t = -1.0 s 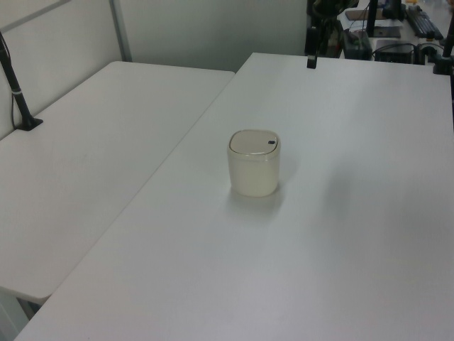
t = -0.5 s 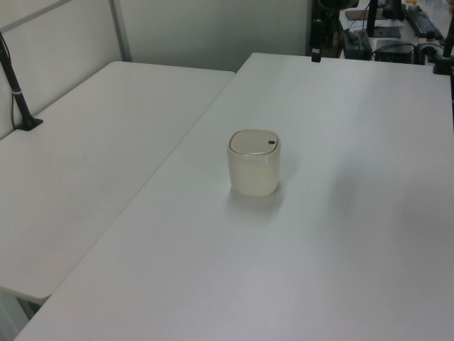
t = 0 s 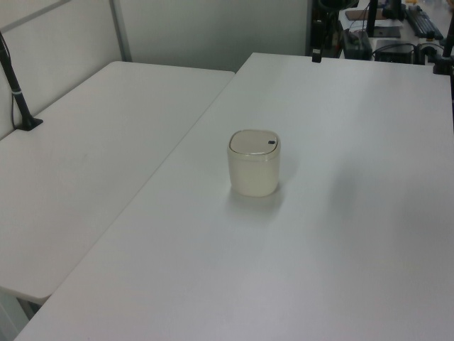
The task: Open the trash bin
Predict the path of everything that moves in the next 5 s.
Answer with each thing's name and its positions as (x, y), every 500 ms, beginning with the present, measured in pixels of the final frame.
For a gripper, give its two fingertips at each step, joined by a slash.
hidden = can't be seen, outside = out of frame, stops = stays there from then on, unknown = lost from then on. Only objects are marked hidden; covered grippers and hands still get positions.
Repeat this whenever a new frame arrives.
gripper: (328, 49)/(318, 63) (324, 60)/(321, 64) (322, 66)/(321, 66) (294, 92)/(294, 92) (269, 127)/(269, 127) (269, 142)/(269, 143) (269, 144)/(269, 144) (280, 108)/(280, 108) (321, 57)/(321, 57) (336, 46)/(332, 52) (340, 38)/(332, 52)

